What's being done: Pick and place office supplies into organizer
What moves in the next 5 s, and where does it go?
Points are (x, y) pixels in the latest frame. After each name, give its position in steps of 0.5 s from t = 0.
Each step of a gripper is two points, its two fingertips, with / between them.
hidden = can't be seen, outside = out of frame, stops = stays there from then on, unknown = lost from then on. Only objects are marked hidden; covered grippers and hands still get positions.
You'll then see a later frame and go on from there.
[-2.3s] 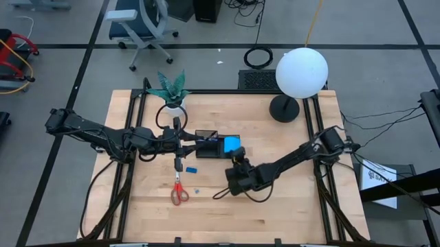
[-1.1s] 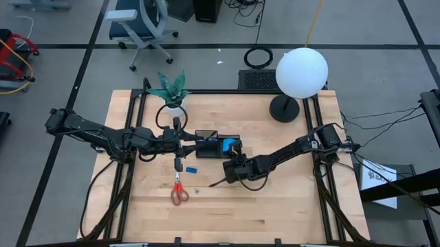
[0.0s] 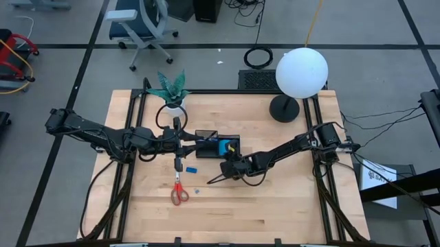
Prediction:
red-handled scissors: (179, 190) (179, 190) (179, 190) (179, 190) (179, 190) (179, 188) (179, 186) (178, 184) (175, 183) (172, 184) (170, 187)
robot's left gripper: (203, 138)/(204, 144) (203, 140)/(204, 147) (202, 150)/(202, 157) (198, 159)/(197, 166) (192, 178)/(189, 184) (189, 194)/(186, 199) (177, 202)/(175, 208) (176, 197)/(174, 202) (175, 199)/(173, 204) (177, 197)/(175, 203) (177, 199)/(177, 201)
robot's right gripper: (224, 156)/(223, 154) (225, 152)/(225, 147) (227, 145)/(227, 140) (230, 136)/(232, 130) stops

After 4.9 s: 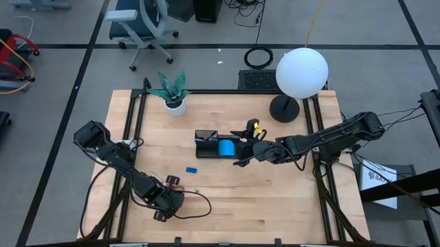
red-handled scissors: (169, 186) (175, 190) (188, 182) (199, 153) (203, 133) (202, 126) (205, 128) (208, 131) (213, 134) stops
robot's left gripper: (177, 199)/(177, 200) (183, 200)/(183, 201) (198, 193)/(198, 194) (207, 157)/(207, 159) (203, 134)/(203, 135) (205, 130)/(205, 131) (208, 130)/(208, 131) (211, 131)/(211, 132) (210, 130)/(211, 134) (211, 137)/(211, 141) (207, 150)/(206, 155)

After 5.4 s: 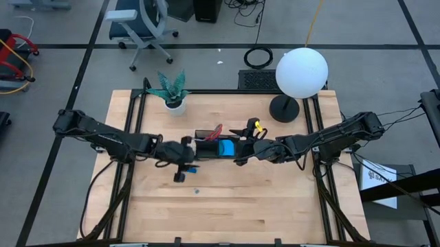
robot's left gripper: (201, 160)/(200, 165) (191, 165)/(189, 170) (191, 163)/(189, 170) (193, 165)/(191, 175) (192, 168)/(191, 173) (192, 170)/(191, 173) (193, 170)/(193, 173) (199, 174)/(198, 177) (204, 162)/(203, 166) (208, 149)/(208, 152) (208, 145)/(208, 148)

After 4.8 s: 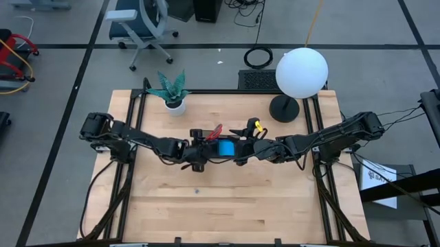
robot's left gripper: (208, 145)/(208, 148) (208, 143)/(208, 150) (209, 153)/(208, 161) (205, 176)/(201, 183) (198, 183)/(194, 191) (198, 188)/(195, 194) (199, 189)/(195, 194) (199, 189)/(196, 194) (199, 190)/(197, 192) (205, 184)/(203, 187) (210, 167)/(208, 169)

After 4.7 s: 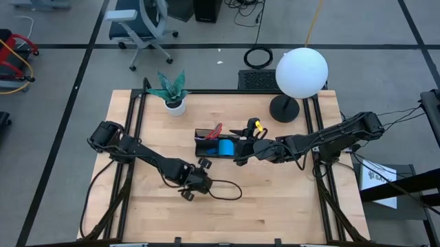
robot's left gripper: (206, 178)/(205, 180) (210, 160)/(209, 162) (210, 149)/(209, 151) (210, 142)/(209, 146) (210, 144)/(209, 151) (211, 151)/(210, 159) (214, 145)/(213, 155) (217, 134)/(218, 143) (218, 124)/(219, 133) (218, 119)/(219, 128) (218, 127)/(218, 136)
robot's right gripper: (229, 135)/(230, 130) (229, 135)/(230, 130) (229, 135)/(230, 130) (229, 135)/(230, 130) (229, 135)/(230, 130) (229, 138)/(230, 133) (231, 144)/(232, 138) (242, 144)/(242, 138) (242, 143)/(242, 137) (241, 139)/(242, 133) (241, 139)/(241, 133)

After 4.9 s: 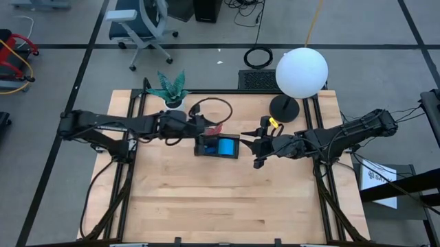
robot's left gripper: (218, 124)/(219, 134) (202, 123)/(203, 133) (185, 122)/(185, 132) (182, 121)/(183, 131) (183, 122)/(183, 132) (183, 121)/(184, 131) (181, 120)/(182, 130) (173, 117)/(174, 127) (165, 116)/(166, 126) (148, 119)/(149, 130) (148, 116)/(149, 126)
robot's right gripper: (241, 139)/(241, 133) (238, 137)/(240, 131) (238, 136)/(239, 130) (260, 132)/(261, 126) (282, 121)/(284, 116) (284, 114)/(286, 109) (290, 114)/(292, 109) (315, 109)/(316, 104) (332, 110)/(332, 106) stops

